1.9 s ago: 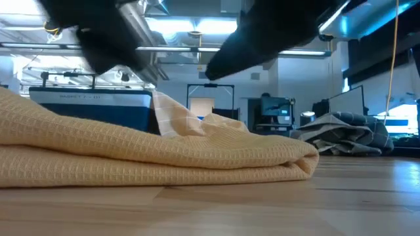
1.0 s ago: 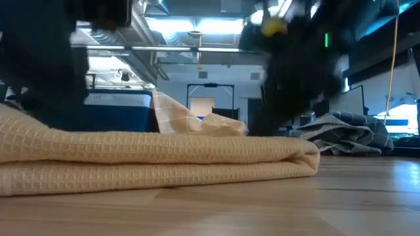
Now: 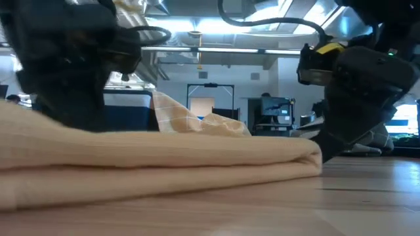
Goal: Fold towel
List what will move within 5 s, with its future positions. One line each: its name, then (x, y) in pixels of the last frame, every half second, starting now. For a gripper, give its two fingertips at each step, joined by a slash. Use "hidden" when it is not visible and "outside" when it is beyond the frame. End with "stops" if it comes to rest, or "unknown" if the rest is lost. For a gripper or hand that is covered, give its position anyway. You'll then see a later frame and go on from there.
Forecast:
yellow waffle-weave towel: (138, 164) (129, 167) (127, 168) (127, 168) (121, 162) (109, 152) (105, 149) (104, 148) stops
robot's left gripper: (97, 161)/(101, 157) (141, 46)/(141, 23) (229, 74)/(232, 58) (223, 140)/(219, 128) (212, 161)/(210, 153) (166, 143)/(166, 143) (132, 131)/(132, 133) (173, 87)/(174, 86) (181, 93)/(180, 98) (178, 106)/(178, 109) (197, 87)/(197, 87)
robot's right gripper: (308, 152)/(309, 156) (284, 131)/(289, 136) (336, 114)/(331, 117) (336, 95)/(332, 95) (332, 92)/(329, 93) (332, 92)/(329, 93) (330, 91)/(327, 91) (329, 90)/(327, 91) (328, 88)/(325, 89) stops

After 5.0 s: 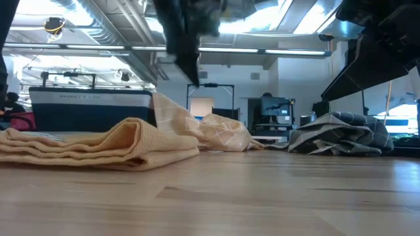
yellow towel with white grid lines: (200, 128) (200, 128) (200, 128) (205, 114) (231, 94) (248, 85) (247, 86) (246, 86) (245, 84) (249, 91) (278, 120)
robot's left gripper: (197, 87)/(197, 87) (196, 74)/(196, 75) (170, 105)/(171, 110) (178, 108)/(178, 108) outside (264, 10)/(264, 10) (265, 12)/(265, 11) (269, 11)/(269, 10) (270, 9)/(270, 8) (265, 17)/(266, 14) (205, 54)/(208, 46)
robot's right gripper: (327, 87)/(324, 88) (326, 86)/(323, 87) (327, 86)/(323, 87) (327, 86)/(324, 87) (339, 75)/(326, 82) (330, 87)/(321, 89) (289, 108)/(287, 104) (273, 136)/(279, 129) (279, 134)/(280, 130) (308, 102)/(308, 102) outside

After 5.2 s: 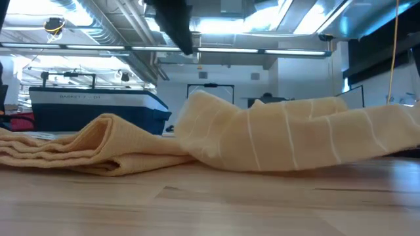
yellow towel with white grid lines: (291, 133) (294, 134) (291, 131) (279, 130) (268, 138) (273, 149) (272, 150) (274, 153) (281, 151) (287, 148) (287, 146)
robot's left gripper: (188, 54)/(188, 48) (171, 108)/(166, 115) (195, 101)/(187, 104) (133, 94)/(117, 85) (90, 63)/(62, 59) (103, 91)/(79, 96) (70, 113)/(35, 121) (73, 137)/(33, 154) (84, 151)/(49, 172) (124, 115)/(104, 131) (133, 104)/(116, 117)

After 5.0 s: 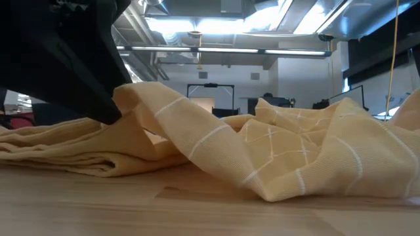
yellow towel with white grid lines: (287, 146) (287, 146) (287, 146) (284, 140) (272, 116) (260, 92) (262, 76) (283, 71) (262, 66) (259, 65) (256, 65)
robot's left gripper: (133, 104)/(116, 117) (134, 103)/(117, 116) (131, 104)/(129, 105) (138, 77)/(138, 78) outside outside outside outside outside outside outside

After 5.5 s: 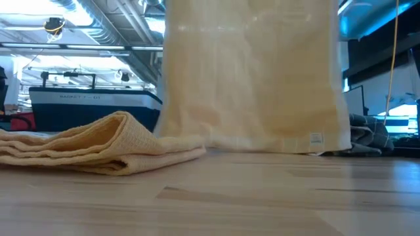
yellow towel with white grid lines: (253, 65) (231, 67) (242, 71) (236, 79) (224, 85) (219, 91) (215, 102) (212, 113) (215, 127) (224, 141) (233, 156)
robot's left gripper: outside outside outside outside outside outside outside outside outside (137, 39)/(137, 40) (143, 89)/(143, 90)
robot's right gripper: outside outside outside outside outside outside outside outside outside outside (407, 107)/(407, 107)

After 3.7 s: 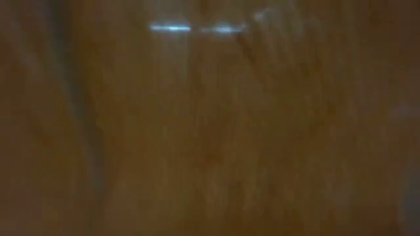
yellow towel with white grid lines: (210, 118) (219, 133) (228, 147) (236, 162) (238, 158) (235, 145) (237, 143) (245, 149) (240, 157) (234, 161) (234, 161)
robot's left gripper: outside outside (143, 59)/(143, 60) (135, 115)/(135, 115) (126, 128)/(126, 128) (134, 69)/(134, 70) (142, 106)/(142, 106) (143, 114)/(143, 115) (139, 115)/(139, 121) (115, 87)/(107, 80) (3, 128)/outside
robot's right gripper: outside outside outside (417, 126)/(416, 125) (406, 122)/(406, 121) (372, 83)/(372, 83) (370, 128)/(370, 127) (352, 119)/(353, 119) (361, 125)/(366, 115) (392, 70)/(370, 79) outside

